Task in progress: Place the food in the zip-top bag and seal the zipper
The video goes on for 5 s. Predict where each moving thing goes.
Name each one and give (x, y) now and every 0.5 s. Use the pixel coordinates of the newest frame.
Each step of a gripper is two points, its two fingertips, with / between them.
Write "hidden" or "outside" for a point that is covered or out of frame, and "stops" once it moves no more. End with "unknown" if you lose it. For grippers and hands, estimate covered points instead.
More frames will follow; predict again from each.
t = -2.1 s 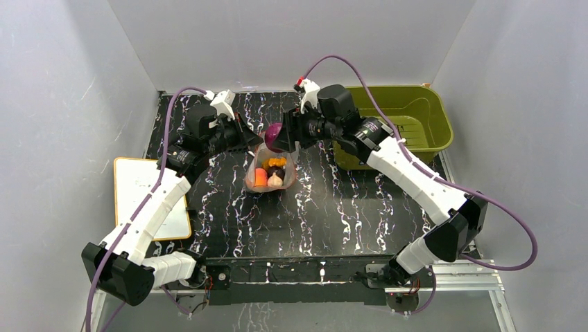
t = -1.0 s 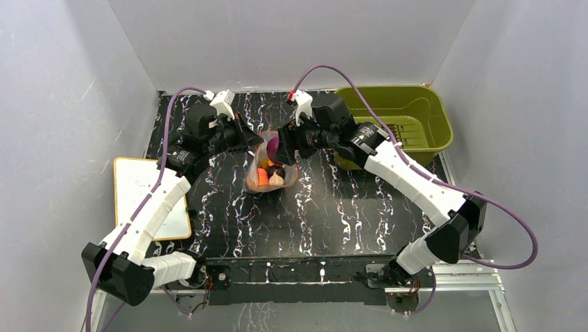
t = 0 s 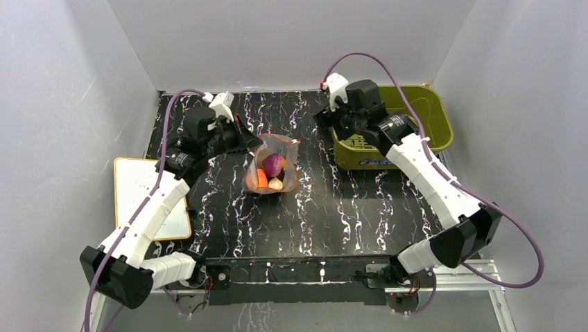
olive green plastic bin: (392, 126) (392, 126) (396, 128) (401, 131) (401, 122) (407, 123) (410, 127) stops
knobbly orange food piece: (277, 163) (277, 164) (277, 164) (277, 163) (277, 163) (278, 164) (279, 165) (283, 168) (287, 172) (287, 174) (288, 178)
dark plum: (279, 174) (278, 175) (278, 175) (278, 174) (277, 174) (278, 174) (278, 175) (279, 180) (281, 184) stops
robot's right gripper: (319, 135)/(336, 123) (337, 151)/(352, 139) (338, 146)/(340, 145) (337, 123)/(338, 123) (330, 100)/(331, 100) (354, 94)/(355, 94) (341, 99)/(356, 100) (325, 98)/(339, 90) (308, 168)/(310, 151) (296, 168)/(297, 154) (295, 164)/(295, 164)

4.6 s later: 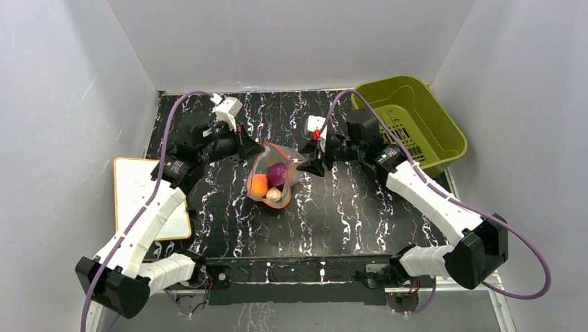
white garlic bulb: (274, 194) (269, 194) (265, 193) (263, 192) (262, 191) (261, 191) (261, 192) (263, 194) (263, 194) (263, 195) (268, 198)
knobbly orange food piece: (287, 174) (289, 179) (290, 182) (291, 184) (292, 188) (292, 190) (292, 190) (294, 191) (295, 192) (296, 192) (300, 192)
dark plum: (280, 185) (280, 188) (278, 190) (277, 191) (277, 193) (276, 194) (277, 194) (279, 195) (279, 197) (280, 197) (284, 199)
robot's left gripper: (264, 148)/(264, 148) (263, 149)/(267, 150) (274, 142)/(279, 151) (282, 149)/(284, 155) (289, 156)/(290, 162) (288, 150)/(291, 160) (287, 148)/(290, 159) (289, 151)/(291, 160) (293, 156)/(293, 159) stops
robot's right gripper: (295, 167)/(297, 154) (294, 164)/(294, 164) (291, 163)/(291, 163) (290, 165)/(290, 165) (288, 164)/(288, 164) (288, 165)/(288, 165) (290, 168)/(290, 168) stops

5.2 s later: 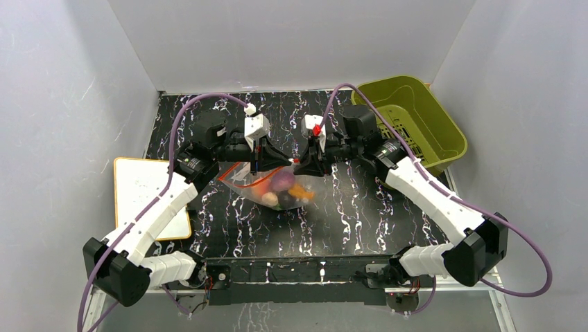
clear zip-top bag with red zipper: (273, 184) (273, 184) (273, 185) (274, 187) (274, 189) (273, 192) (274, 194) (274, 193) (274, 193) (279, 192) (284, 191)
orange peach: (263, 188) (263, 188) (263, 190) (263, 193) (263, 195) (265, 198) (267, 200) (265, 198) (265, 197) (268, 197) (272, 197)
white garlic bulb: (269, 199) (269, 199) (270, 200) (274, 204) (276, 205) (280, 206) stops
dark plum: (286, 200) (286, 200) (287, 200) (290, 202) (291, 202) (293, 200) (295, 197) (294, 200) (295, 198) (296, 200) (298, 203)
robot's left gripper: (291, 160)/(291, 161) (292, 161)/(292, 161) (290, 161)/(291, 161) (289, 164)/(289, 164) (288, 166)/(288, 166) (286, 167)/(287, 167) (285, 169)/(285, 169) (286, 168)/(286, 169) (284, 168)/(284, 168) (282, 169)/(282, 169) (279, 172)/(279, 173)

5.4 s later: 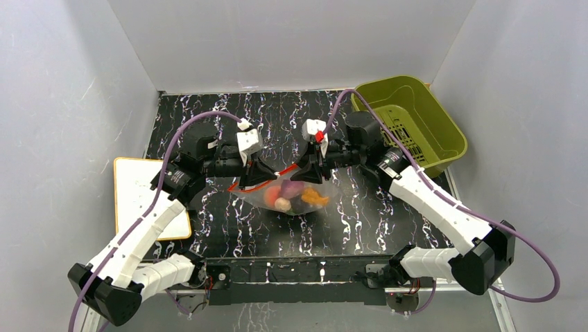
purple onion: (292, 188) (292, 187) (292, 187) (289, 188) (295, 184) (308, 180) (310, 184) (317, 194) (316, 189) (313, 180) (311, 174)
clear zip-top bag with red zipper: (288, 191) (287, 191) (287, 192) (282, 191) (289, 187) (302, 183) (305, 187) (312, 196) (307, 188) (300, 184) (296, 183)
orange peach: (274, 196) (273, 198) (273, 198) (269, 204) (275, 204) (286, 200) (286, 202) (294, 213) (295, 201) (286, 193) (280, 190)
white garlic bulb: (283, 205) (283, 205) (283, 205) (284, 208) (292, 205) (303, 199) (304, 203) (310, 213) (311, 197) (300, 182) (292, 175)
knobbly orange food piece: (313, 197) (313, 196) (313, 197) (309, 196) (313, 192) (322, 190) (322, 195) (329, 206) (325, 200) (322, 192) (321, 187)
dark plum: (299, 205) (299, 205) (299, 205) (299, 205) (306, 202) (316, 198) (317, 204) (324, 214) hidden hidden hidden
dark green vegetable: hidden hidden hidden hidden hidden hidden (294, 216) (301, 227) (298, 222) (297, 213) (297, 208)
robot's left gripper: (277, 174)/(277, 175) (279, 172)/(279, 172) (278, 173)/(278, 174) (272, 176)/(272, 176) (264, 182)/(264, 183) (260, 189)/(260, 190) (262, 192)/(262, 193) (267, 192)/(267, 192) (249, 161)/(271, 169) (235, 152)/(260, 158) (217, 140)/(245, 137)
robot's right gripper: (290, 178)/(289, 171) (286, 174)/(285, 170) (286, 170)/(286, 170) (292, 157)/(292, 157) (310, 140)/(310, 140) (330, 137)/(330, 137) (336, 148)/(336, 148) (336, 153)/(337, 153) (338, 143)/(341, 142) (330, 133)/(351, 128) (333, 121)/(358, 119)

